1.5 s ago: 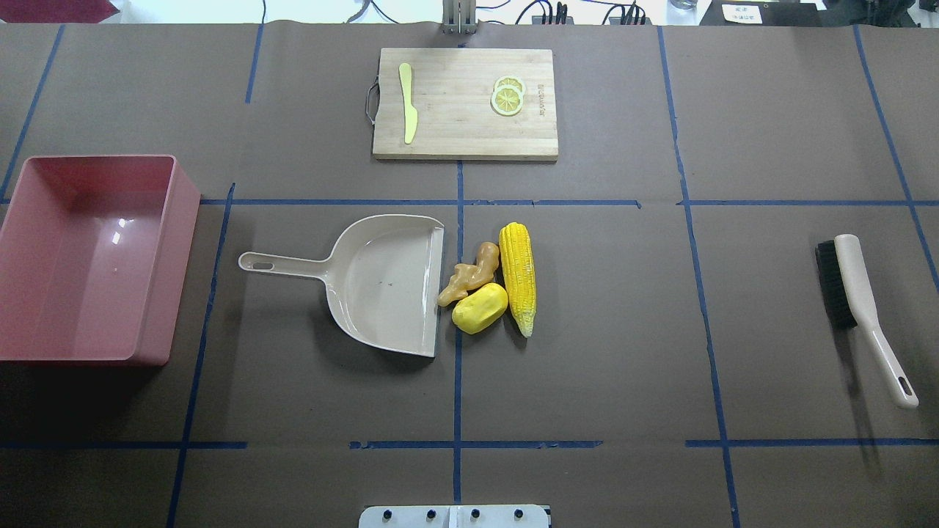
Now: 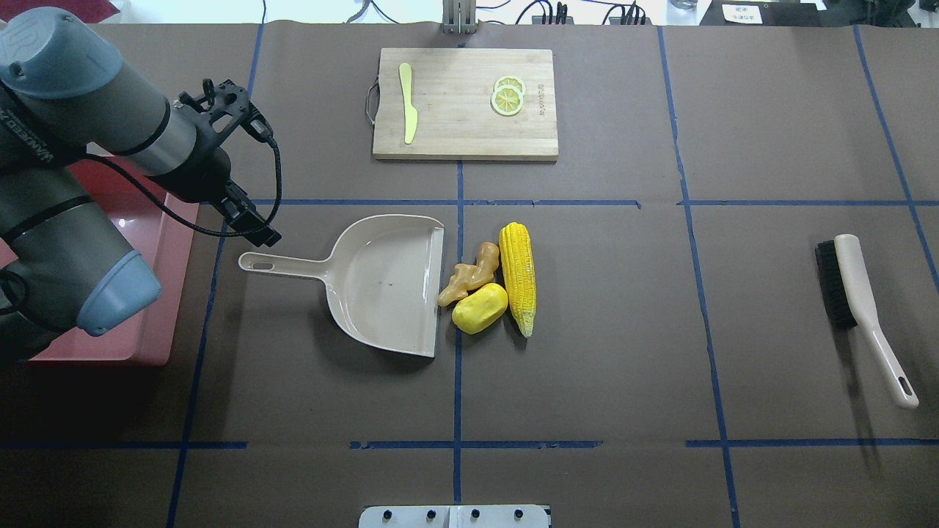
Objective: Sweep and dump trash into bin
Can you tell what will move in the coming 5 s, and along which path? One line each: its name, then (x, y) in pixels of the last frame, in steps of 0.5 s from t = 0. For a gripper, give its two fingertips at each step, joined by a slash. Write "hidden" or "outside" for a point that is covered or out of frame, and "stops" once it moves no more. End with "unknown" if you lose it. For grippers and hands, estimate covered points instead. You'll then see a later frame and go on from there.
hand brush with black bristles: (860, 308) (860, 308) (860, 308) (860, 308) (860, 308) (860, 308) (833, 300) (804, 292) (773, 286) (756, 289) (731, 289)
robot's left gripper: (243, 202)/(274, 241) (273, 212)/(285, 263) (279, 210)/(289, 264) (283, 212)/(292, 265) (288, 212)/(297, 265) (289, 209)/(298, 262) (288, 206)/(295, 260) (285, 217)/(277, 272) (285, 243)/(274, 297) (294, 260)/(284, 309) (299, 266)/(292, 300)
robot's right gripper: outside outside (913, 282)/outside (850, 304)/(903, 318) (860, 350)/(918, 363) (848, 363)/(901, 372) (850, 364)/(868, 367) (802, 352)/(818, 353) (769, 348)/(784, 348) (754, 351)/(769, 350) (729, 350)/(743, 350)

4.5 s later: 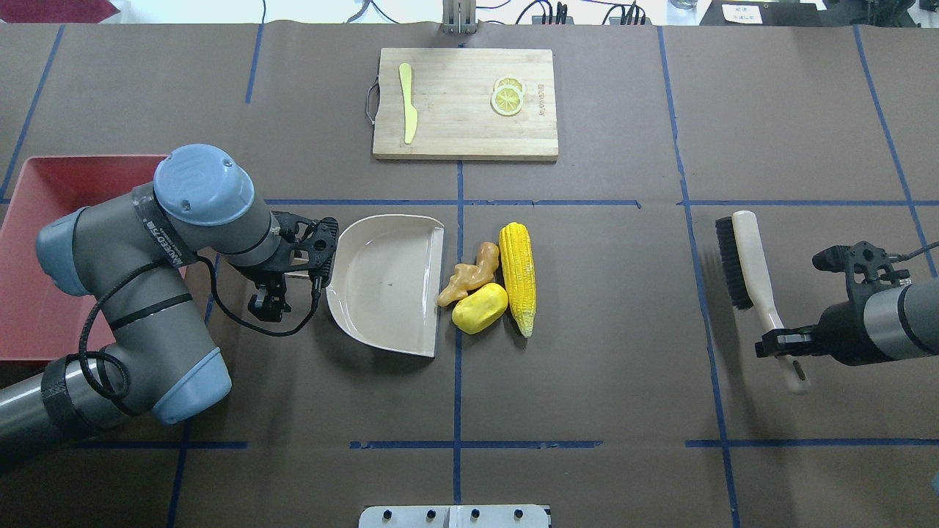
beige dustpan: (370, 282) (369, 285) (372, 291) (379, 283) (387, 271) (399, 261) (424, 261) (439, 261) (441, 255) (448, 243) (456, 233)
hand brush with black bristles: (756, 289) (731, 289) (700, 298) (653, 305) (602, 311) (561, 320) (530, 319) (507, 314) (509, 311) (533, 309) (587, 296)
yellow corn cob: (518, 277) (518, 277) (518, 277) (518, 277) (518, 277) (518, 275) (503, 264) (473, 254) (475, 254) (485, 244) (489, 231)
tan ginger root: (471, 274) (471, 274) (471, 274) (471, 274) (471, 274) (472, 269) (473, 245) (474, 214) (475, 207) (475, 195) (476, 183)
yellow potato: (480, 308) (480, 308) (480, 308) (480, 308) (480, 308) (481, 305) (464, 288) (421, 270) (428, 266) (437, 260) (443, 252)
robot's left gripper: (295, 260)/(284, 309) (299, 266)/(292, 300) (301, 273)/(297, 291) (308, 267)/(304, 286) (313, 255)/(310, 274) (323, 250)/(321, 269) (352, 254)/(352, 272) (364, 261)/(364, 279) (370, 258)/(371, 276) (377, 254)/(381, 272) (382, 251)/(387, 269)
robot's right gripper: (754, 351)/(769, 350) (729, 350)/(743, 350) (695, 359)/(709, 359) (649, 364)/(663, 366) (594, 368)/(609, 370) (549, 380)/(565, 381) (508, 379)/(524, 381) (484, 375)/(500, 377) (489, 374)/(505, 377) (511, 374)/(527, 377) (559, 366)/(576, 370)

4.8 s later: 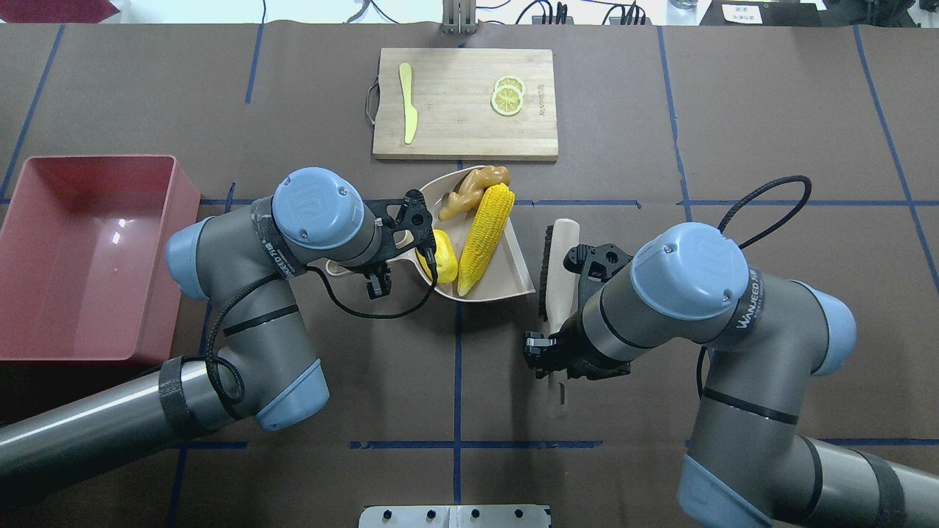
beige dustpan: (453, 239) (460, 225) (400, 200) (324, 181) (220, 194) (116, 206) (20, 217) stops
hand brush with black bristles: (559, 304) (625, 287) (693, 277) (752, 270) (771, 272) (790, 273) (808, 275) (822, 279) (836, 284) (846, 288) (845, 289)
yellow corn cob: (486, 238) (493, 223) (436, 198) (361, 179) (251, 194) (141, 210) (42, 228) (50, 264) (59, 301) (68, 329) (82, 335)
tan ginger root: (474, 189) (479, 175) (421, 153) (347, 136) (239, 148) (132, 160) (33, 172) (30, 173) (26, 175) (42, 184) (111, 211)
yellow potato: (439, 257) (448, 245) (387, 221) (309, 201) (203, 211) (97, 221) (0, 230) hidden hidden hidden (122, 282)
robot's left gripper: (379, 253)/(383, 271) (387, 245)/(393, 263) (354, 225)/(360, 243) (236, 198)/(240, 218) (78, 195)/(80, 216) outside outside outside outside outside outside
robot's right gripper: (537, 372)/(554, 375) (600, 354)/(617, 358) (679, 341)/(697, 344) (741, 336)/(759, 338) (775, 334)/(793, 335) (783, 336)/(801, 336) (807, 344)/(825, 343) (833, 355)/(851, 354) (842, 353)/(859, 353) stops

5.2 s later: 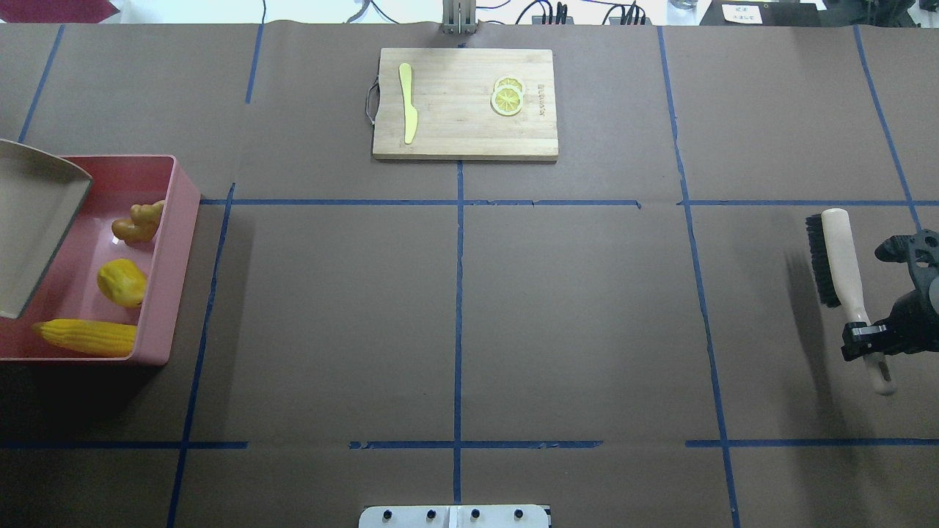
beige dustpan: (18, 223) (108, 188) (290, 244) (365, 294) (377, 301) stops
robot's left gripper: outside (11, 152)/(5, 175) (213, 222)/(207, 242) (295, 276)/(291, 296) (304, 284)/(300, 303) (305, 282)/(302, 301) (306, 271)/(301, 303) (298, 241)/(289, 299) (236, 227)/(231, 291) (152, 210)/(153, 274) (56, 189)/(59, 251)
robot's right gripper: (841, 356)/(858, 355) (841, 356)/(858, 355) (839, 354)/(856, 354) (837, 353)/(854, 353) (836, 353)/(853, 353) (835, 352)/(852, 352) (834, 351)/(851, 351) (832, 351)/(849, 351) (836, 353)/(853, 353) (844, 364)/(861, 365) (850, 373)/(867, 373)

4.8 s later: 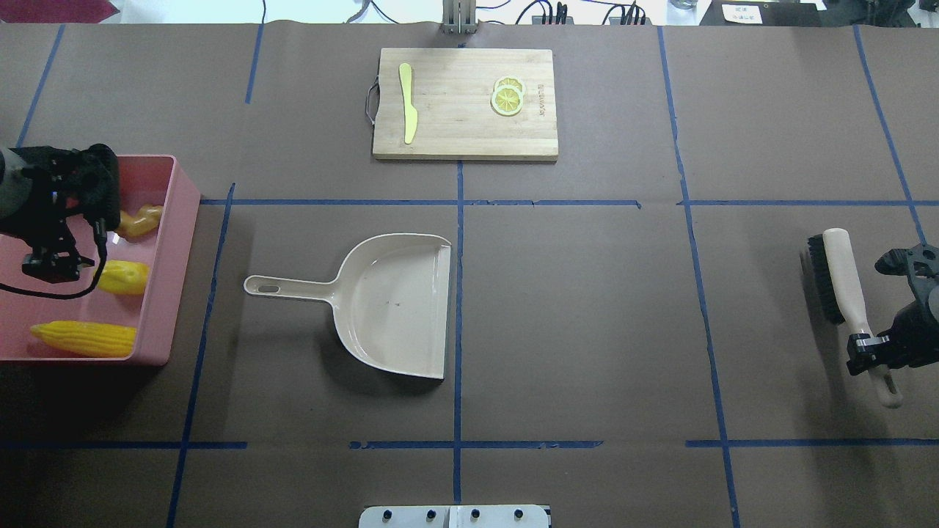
robot's left gripper: (88, 203)/(90, 263) (22, 173)/(29, 237) outside/(8, 233) outside outside outside outside outside outside outside outside
robot's right gripper: (847, 370)/(864, 370) (851, 375)/(868, 375) (853, 377)/(870, 377) (847, 379)/(875, 378) (860, 340)/(918, 343) outside outside outside outside outside outside

